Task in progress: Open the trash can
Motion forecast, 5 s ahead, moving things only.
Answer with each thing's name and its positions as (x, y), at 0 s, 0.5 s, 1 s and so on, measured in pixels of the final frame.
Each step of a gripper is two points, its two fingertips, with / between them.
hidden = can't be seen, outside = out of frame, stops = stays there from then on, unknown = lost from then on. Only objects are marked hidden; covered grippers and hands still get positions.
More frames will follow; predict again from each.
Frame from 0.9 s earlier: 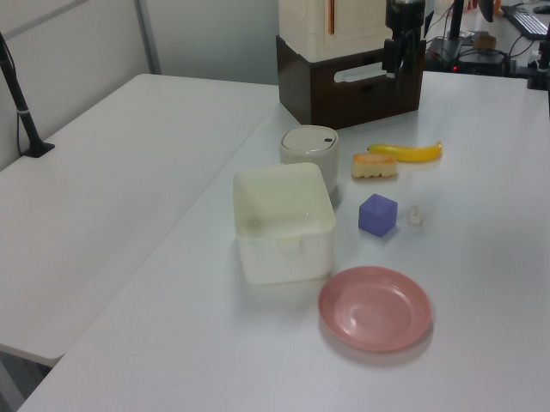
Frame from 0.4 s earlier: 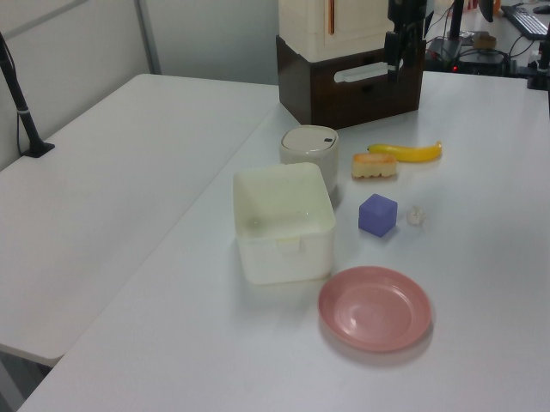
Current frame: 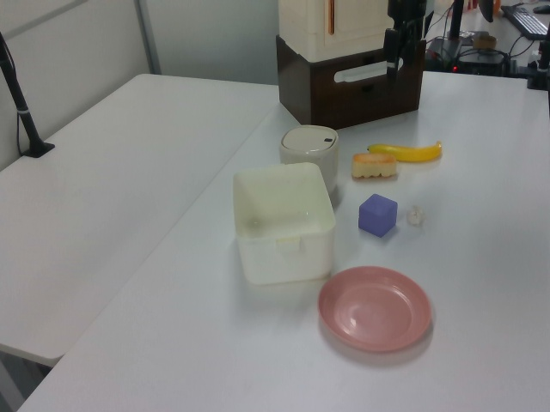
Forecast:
gripper: (408, 65)/(392, 78) (409, 64)/(393, 77) (410, 63)/(394, 76) (410, 63)/(394, 76) (410, 63)/(394, 77) (407, 70)/(392, 83) (363, 93)/(361, 95) (328, 116)/(328, 116) (315, 147)/(315, 147) (317, 130)/(317, 130) (336, 114)/(335, 115)

